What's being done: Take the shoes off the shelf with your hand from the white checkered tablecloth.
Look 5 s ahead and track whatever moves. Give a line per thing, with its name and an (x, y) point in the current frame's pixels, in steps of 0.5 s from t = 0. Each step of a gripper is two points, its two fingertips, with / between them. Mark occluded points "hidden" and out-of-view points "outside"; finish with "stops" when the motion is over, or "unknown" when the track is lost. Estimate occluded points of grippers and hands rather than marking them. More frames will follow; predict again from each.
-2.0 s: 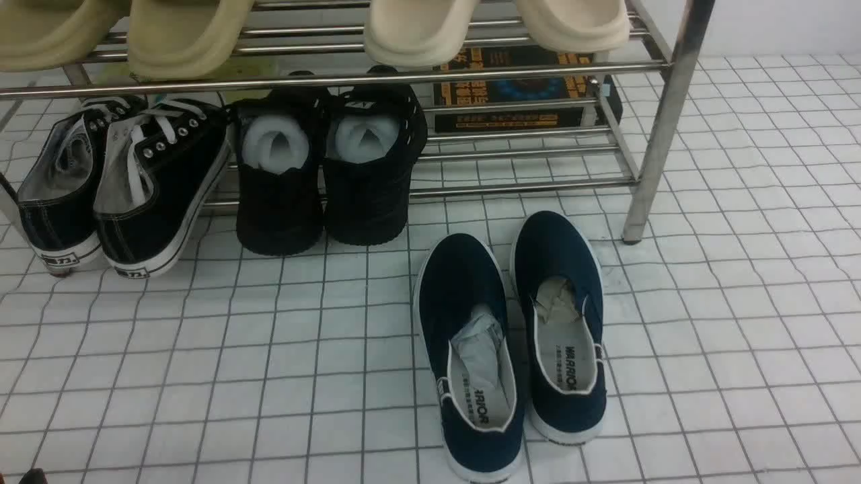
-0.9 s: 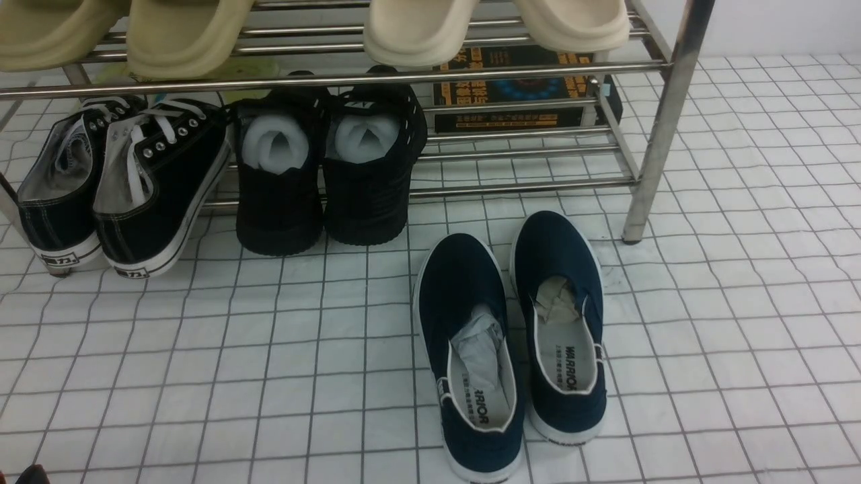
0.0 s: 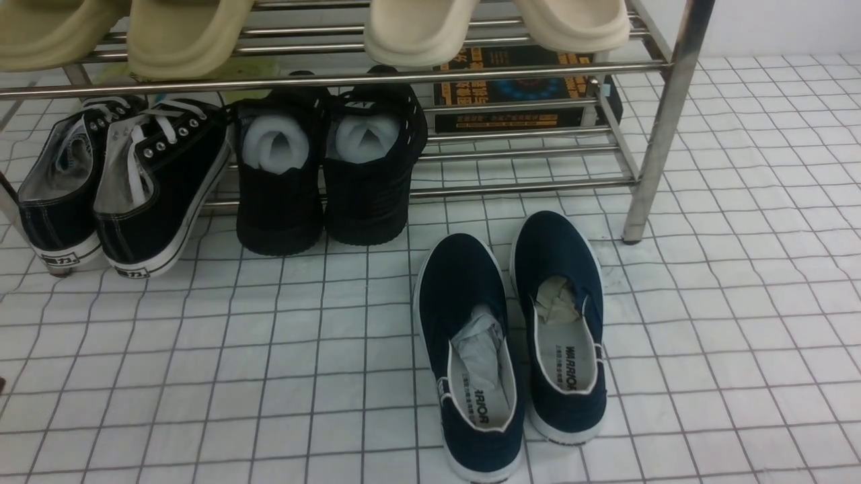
black canvas sneaker with white laces: (71, 182) (71, 182) (71, 182) (71, 182) (71, 182) (70, 189) (47, 185) (40, 284) (41, 350) (48, 380) (48, 380)
black canvas sneaker with white laces: (157, 186) (157, 186) (157, 186) (157, 186) (157, 186) (159, 191) (168, 200) stops
robot's left gripper: outside outside outside outside/(20, 199) (31, 250)/(63, 201) (45, 256)/(50, 250) outside outside outside outside outside

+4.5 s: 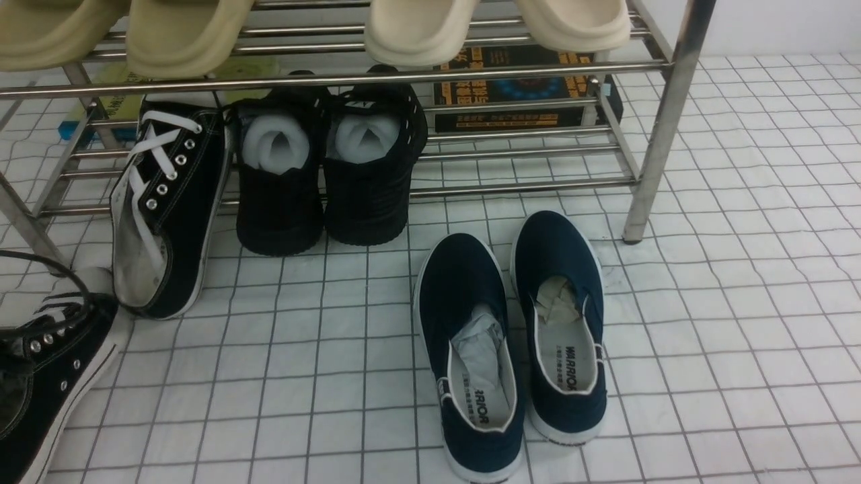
black canvas sneaker with white laces: (170, 203) (170, 203) (170, 203) (169, 203) (168, 202) (166, 201) (168, 203) (167, 204) (163, 231) (160, 258) (158, 308)
robot's left gripper: outside outside (87, 246)/(129, 234) (128, 240)/(140, 236) (115, 232)/(115, 232) (102, 231)/(102, 231) (77, 234)/(108, 227) (111, 245)/(156, 238) (128, 231)/(129, 231) (112, 235)/(113, 235) (109, 316)/(111, 315)

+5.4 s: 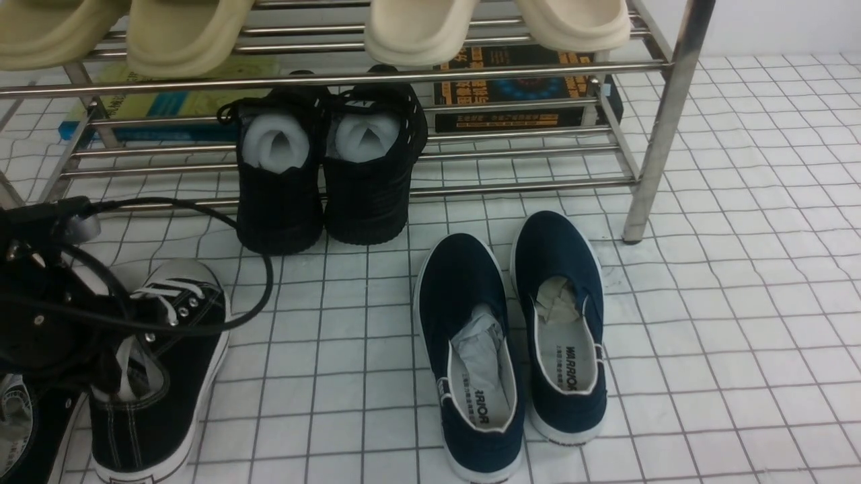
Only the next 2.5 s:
robot's left gripper: (114, 381)/(115, 381) (79, 362)/(114, 356) (87, 437)/(87, 437) (68, 400)/(69, 400) (55, 446)/(58, 446) outside

